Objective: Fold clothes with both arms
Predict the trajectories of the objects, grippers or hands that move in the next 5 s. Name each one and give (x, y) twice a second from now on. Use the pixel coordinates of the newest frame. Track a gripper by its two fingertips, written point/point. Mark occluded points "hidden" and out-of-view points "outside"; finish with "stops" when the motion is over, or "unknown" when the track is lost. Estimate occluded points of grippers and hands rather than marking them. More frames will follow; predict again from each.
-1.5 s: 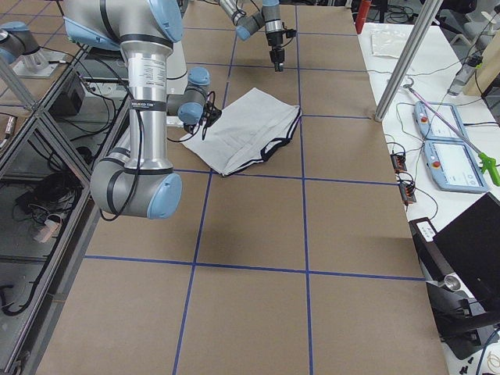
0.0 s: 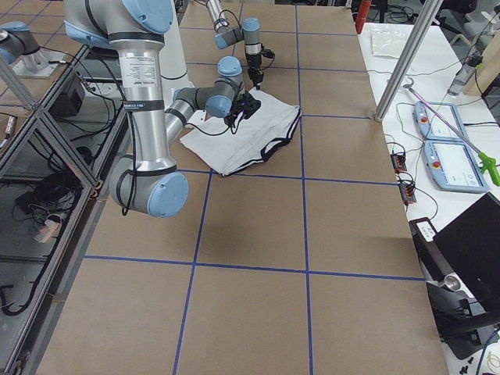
grey shirt with black trim: (245, 131) (257, 126) (269, 122) (282, 117) (288, 117) stops
robot's left gripper: (255, 88)/(258, 90) (259, 88)/(259, 88) (284, 83)/(285, 83) (316, 83)/(317, 83) (335, 90)/(335, 90) (332, 83)/(337, 85) (322, 75)/(327, 77) (319, 72)/(324, 74) stops
robot's right gripper: (248, 114)/(234, 127) (248, 113)/(234, 126) (248, 113)/(235, 126) (248, 110)/(235, 123) (250, 108)/(237, 121) (255, 108)/(242, 121) (254, 110)/(247, 124) (250, 118)/(250, 130) (248, 124)/(250, 135) (254, 134)/(258, 144) (262, 135)/(267, 145)

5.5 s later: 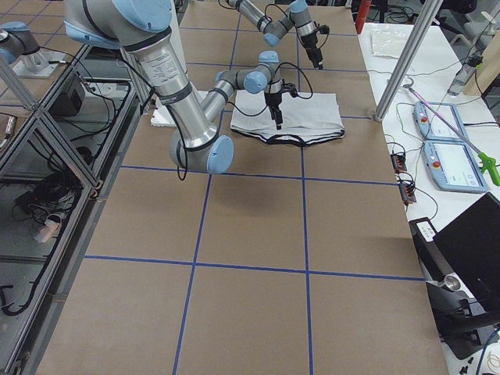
robot's right gripper: (273, 121)/(278, 130) (285, 121)/(289, 131) (296, 133)/(301, 142) (294, 129)/(298, 139) (278, 113)/(273, 125) (262, 112)/(250, 122) (250, 117)/(238, 127) (246, 119)/(233, 128) (243, 120)/(230, 129) (242, 121)/(229, 130) (241, 123)/(230, 131)

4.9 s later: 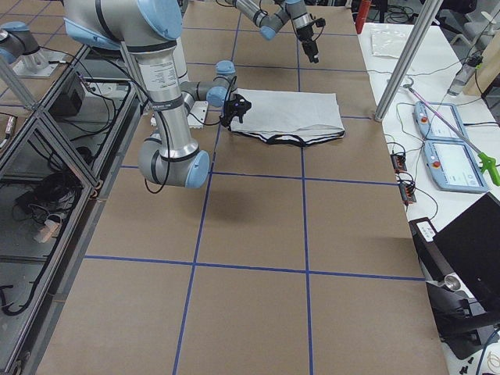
robot's left gripper: (312, 63)/(316, 64) (311, 63)/(316, 63) (310, 61)/(314, 62) (284, 62)/(289, 61) (252, 76)/(259, 75) (236, 86)/(242, 87) (231, 91)/(236, 92) (229, 92)/(234, 93) stops

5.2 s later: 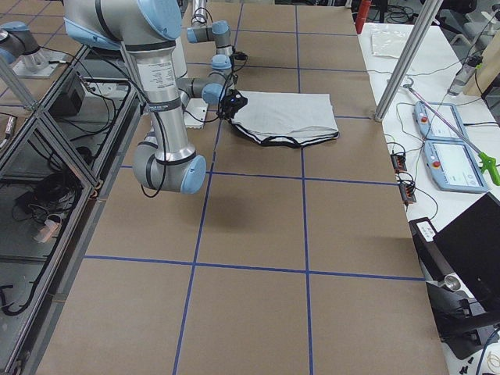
grey shirt with black trim: (285, 118) (283, 117) (280, 116) (278, 115) (282, 115) (287, 116) (292, 116) (294, 116) stops
robot's left gripper: (232, 93)/(232, 93) (226, 85)/(227, 85) (219, 76)/(219, 76) (240, 71)/(240, 71) (262, 72)/(262, 72) (280, 73)/(280, 73) (296, 77)/(296, 77) (314, 77)/(317, 78) (316, 74)/(322, 75) (310, 64)/(313, 67) (299, 42)/(297, 46)
robot's right gripper: (232, 121)/(230, 123) (227, 120)/(225, 122) (221, 113)/(219, 114) (245, 105)/(242, 107) (271, 108)/(268, 109) (289, 108)/(287, 109) (302, 111)/(300, 112) (322, 115)/(315, 119) (340, 125)/(326, 137) (335, 149)/(324, 164) (318, 186)/(314, 206)

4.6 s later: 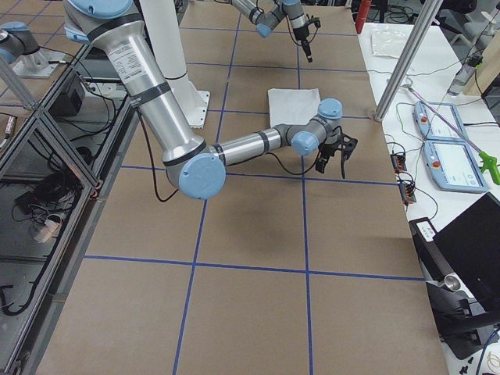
robot's left gripper: (308, 59)/(309, 62) (296, 37)/(294, 41) (296, 10)/(290, 17) outside/(290, 2) stops
robot's right gripper: (330, 157)/(321, 173) (313, 195)/(311, 217) (293, 223)/(294, 248) (289, 238)/(292, 264) (284, 240)/(289, 266) (277, 239)/(281, 266) (277, 236)/(281, 263) (277, 230)/(280, 257) stops

